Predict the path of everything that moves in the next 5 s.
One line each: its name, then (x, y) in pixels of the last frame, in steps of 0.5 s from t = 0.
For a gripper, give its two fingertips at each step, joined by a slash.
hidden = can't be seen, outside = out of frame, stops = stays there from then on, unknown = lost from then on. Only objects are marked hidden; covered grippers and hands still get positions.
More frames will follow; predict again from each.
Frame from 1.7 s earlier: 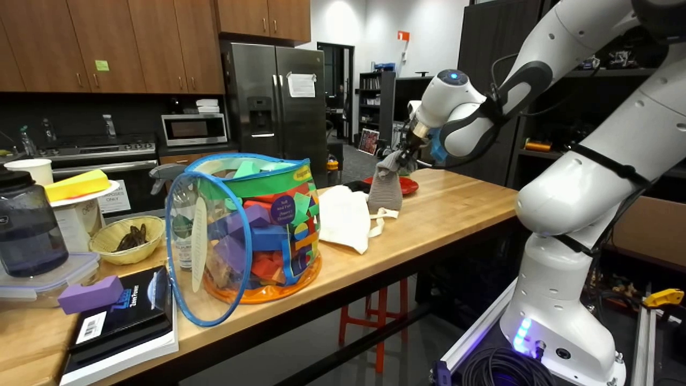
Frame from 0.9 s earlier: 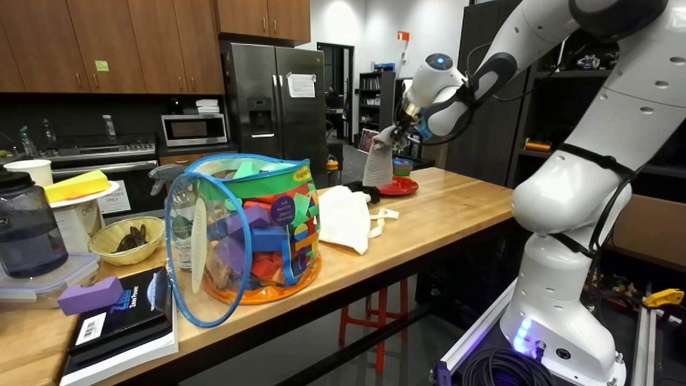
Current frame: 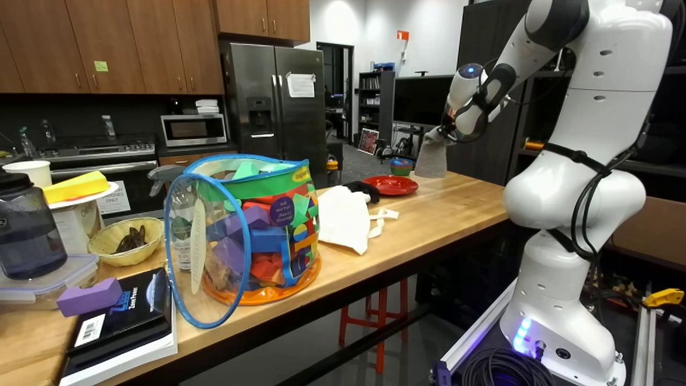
grey towel: (432, 154) (463, 160) (464, 174) (443, 190) (406, 203) (393, 208) (389, 195) (407, 181) (427, 184) (434, 193) (427, 203)
gripper: (449, 135)/(446, 137) (481, 140)/(478, 141) (482, 155)/(479, 157) (452, 186)/(450, 187) (407, 202)/(405, 203) (382, 211)/(379, 212) (383, 192)/(380, 192) (412, 168)/(409, 168) (436, 171)/(433, 171) (449, 189)/(446, 189) (441, 211)/(438, 212)

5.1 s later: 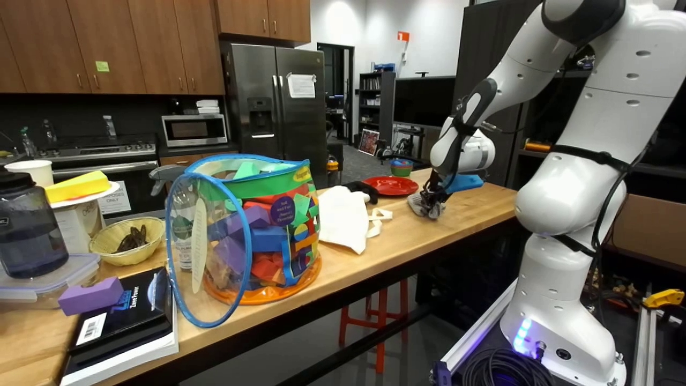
grey towel: (426, 206) (391, 206) (378, 209) (373, 212) (372, 211) (376, 208) (389, 206) (402, 204) (421, 203) (440, 203) (449, 202)
gripper: (433, 212)/(430, 212) (397, 210)/(395, 211) (377, 211)/(375, 212) (363, 214)/(362, 216) (361, 212)/(359, 214) (376, 206)/(374, 208) (400, 204)/(398, 205) (421, 204)/(419, 205) (441, 206)/(438, 207) (462, 209)/(459, 209) (481, 209)/(477, 209)

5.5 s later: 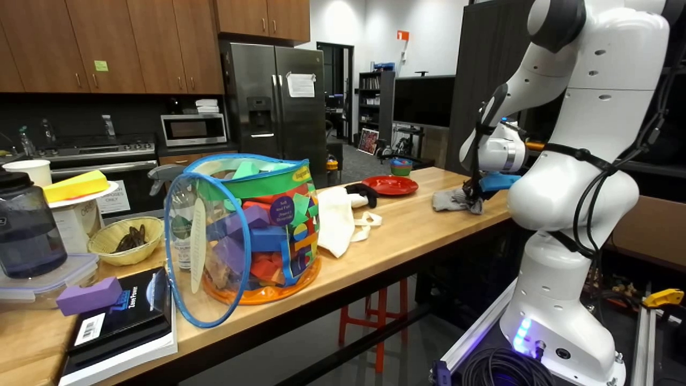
grey towel: (457, 200) (437, 201) (417, 201) (401, 204) (399, 207) (403, 207) (411, 206) (424, 205) (439, 204) stops
gripper: (477, 207)/(474, 208) (451, 208)/(448, 208) (430, 209)/(427, 209) (410, 213)/(407, 214) (410, 224)/(408, 224) (418, 221)/(416, 221) (430, 219)/(426, 219) (444, 217)/(441, 217) (462, 215)/(459, 215) (474, 213)/(471, 213) (462, 212)/(459, 212)

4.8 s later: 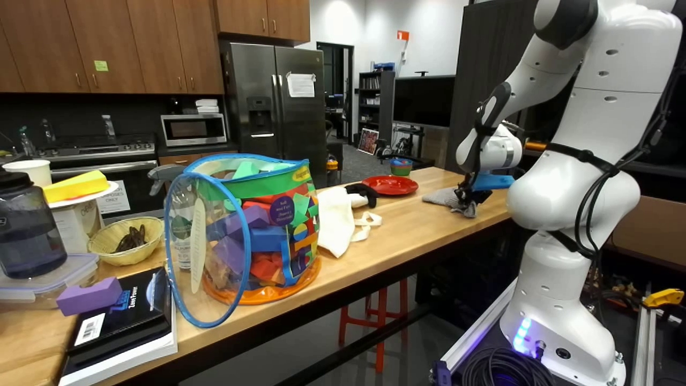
grey towel: (449, 200) (435, 203) (421, 205) (409, 207) (402, 208) (403, 206) (404, 204) (411, 202) (421, 200) (432, 200) (435, 199)
gripper: (471, 212)/(467, 212) (448, 212)/(445, 213) (428, 214)/(425, 215) (414, 217)/(412, 218) (402, 219)/(399, 220) (404, 220)/(401, 221) (414, 217)/(412, 218) (428, 214)/(425, 215) (443, 213)/(440, 213) (455, 211)/(452, 212) (458, 210)/(455, 210)

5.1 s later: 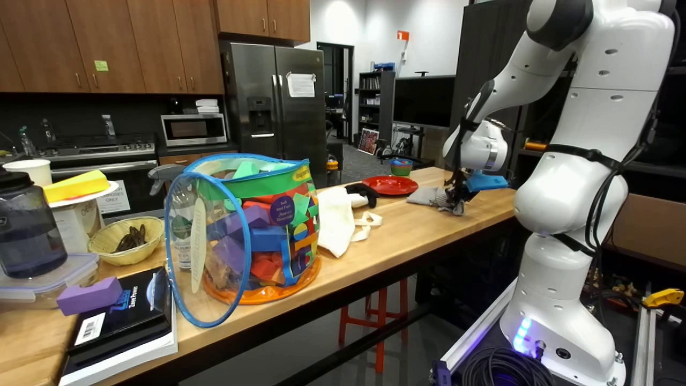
grey towel: (435, 199) (428, 199) (419, 202) (410, 205) (402, 208) (395, 211) (393, 210) (403, 205) (415, 202) (433, 200) (443, 200)
gripper: (457, 210)/(454, 210) (446, 210)/(444, 211) (432, 211)/(429, 212) (419, 214)/(416, 214) (401, 218)/(399, 219) (392, 222)/(390, 224) (398, 222)/(396, 223) (419, 216)/(416, 217) (436, 214)/(433, 214) (457, 212)/(454, 213) (475, 212)/(472, 212)

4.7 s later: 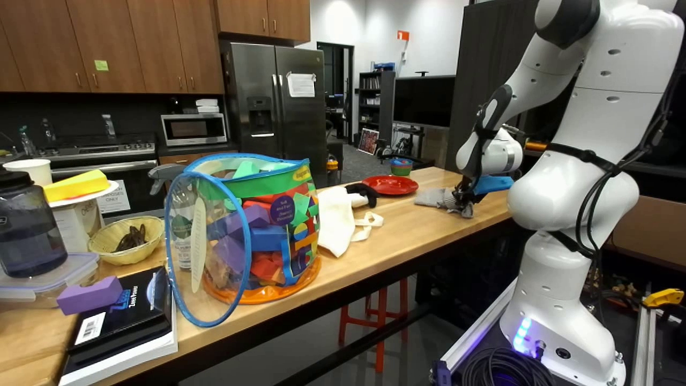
grey towel: (443, 200) (443, 200) (441, 200) (424, 204) (406, 209) (396, 211) (402, 208) (415, 205) (429, 205) (442, 203) (453, 201)
gripper: (467, 212)/(464, 212) (475, 212)/(472, 212) (457, 212)/(454, 212) (435, 213)/(433, 214) (410, 217)/(408, 218) (401, 225)/(398, 226) (417, 223)/(414, 224) (438, 218)/(435, 219) (453, 216)/(450, 218) (467, 214)/(464, 215) (480, 210)/(477, 211)

